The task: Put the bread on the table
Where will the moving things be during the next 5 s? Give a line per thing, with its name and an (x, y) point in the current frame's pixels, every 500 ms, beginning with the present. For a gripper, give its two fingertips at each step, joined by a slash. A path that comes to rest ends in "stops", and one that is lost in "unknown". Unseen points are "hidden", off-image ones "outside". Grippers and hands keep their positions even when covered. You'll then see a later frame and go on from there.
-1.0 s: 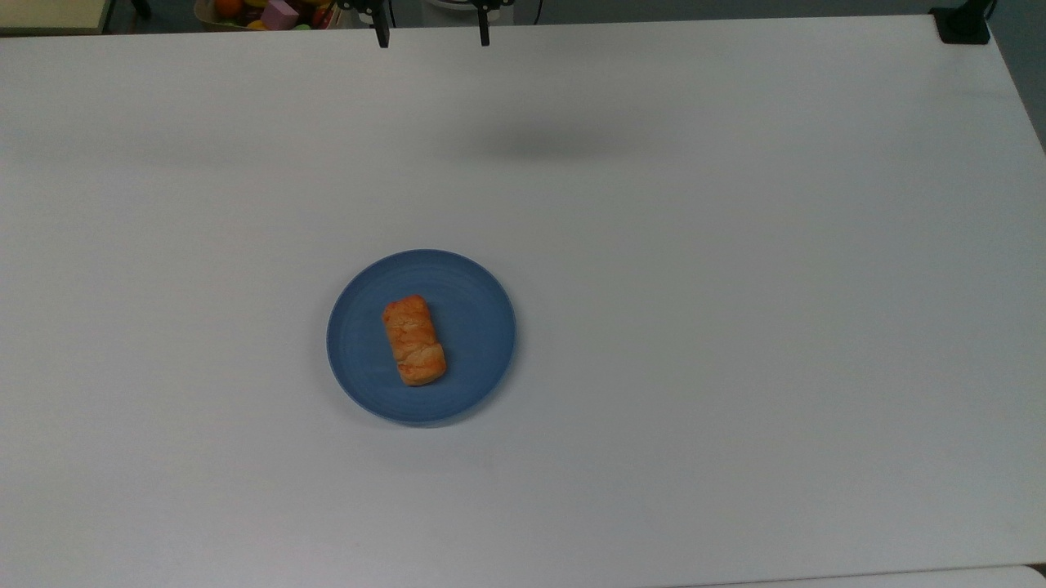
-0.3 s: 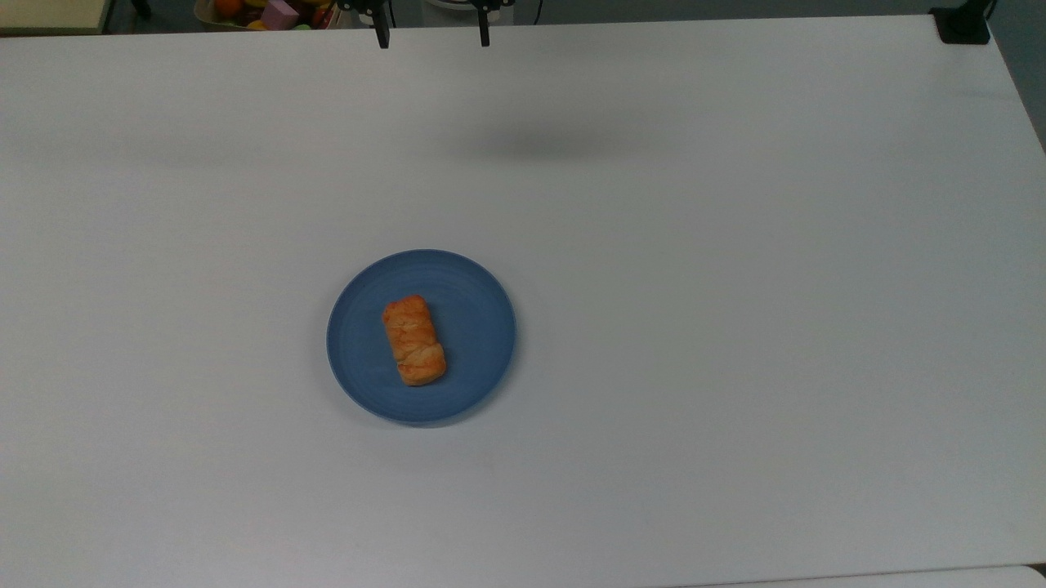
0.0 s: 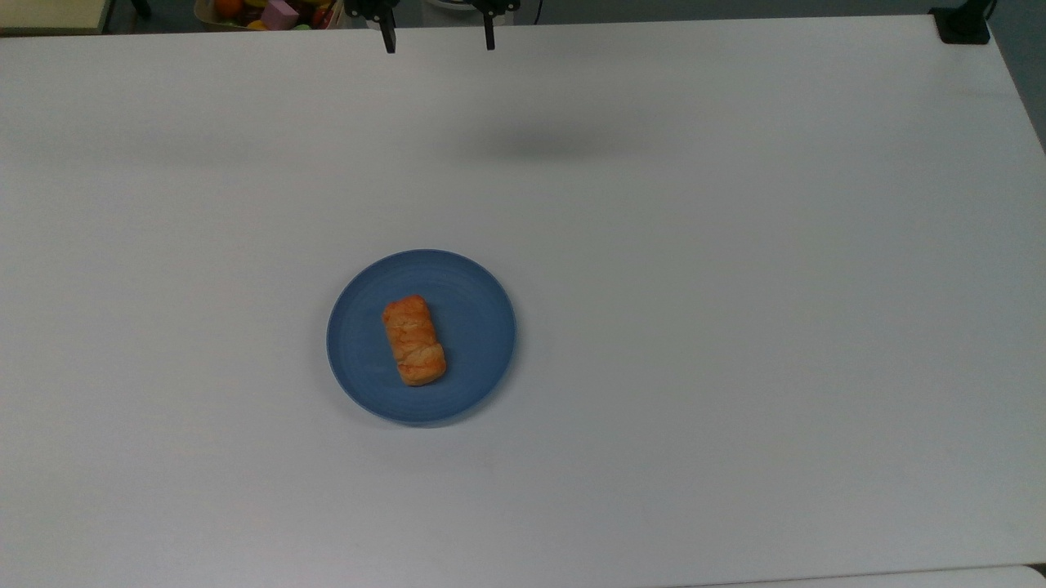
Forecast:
bread: (413, 340) (413, 340) (413, 340) (413, 340) (413, 340) (413, 340) (413, 340) (415, 340) (412, 338) (424, 326) (458, 300)
gripper: (397, 49)/(486, 46) (408, 63)/(495, 60) (417, 151)/(496, 149) (365, 232)/(449, 227) (354, 303)/(434, 295) (367, 333)/(442, 323) (376, 342)/(447, 332) (400, 344)/(430, 339) (400, 342)/(425, 338) (395, 329)/(422, 324) (438, 300)/(466, 296)

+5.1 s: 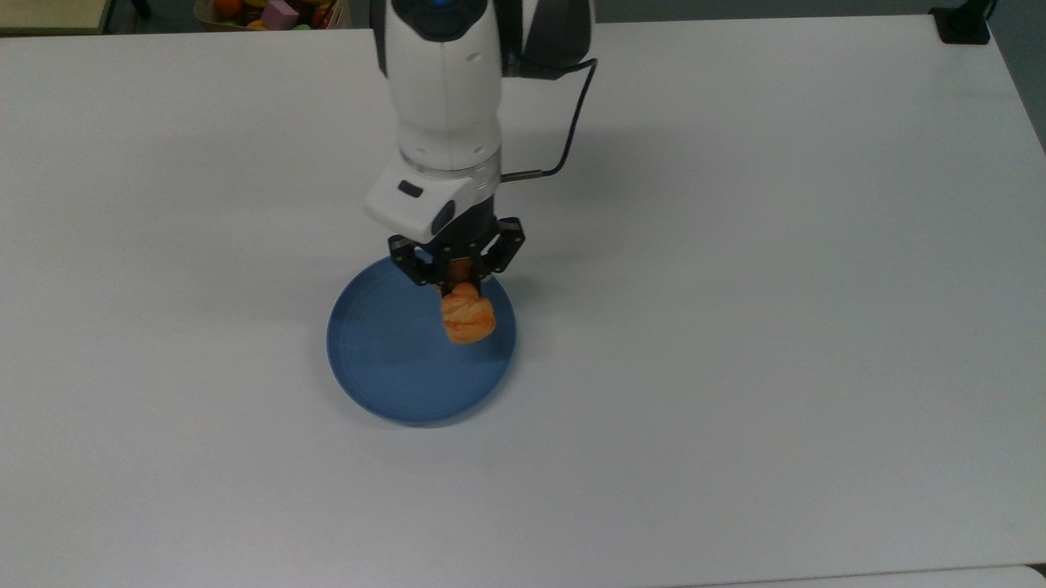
bread: (463, 297) (592, 267) (717, 272) (760, 321) (763, 333) stops
gripper: (448, 298)/(475, 293) (571, 268)/(599, 265) (701, 273)/(730, 269) (747, 323)/(774, 319) (747, 335)/(790, 328) (742, 328)/(814, 316) (698, 236)/(779, 231) (585, 81)/(673, 87) outside outside/(557, 2) (431, 47)/(522, 44)

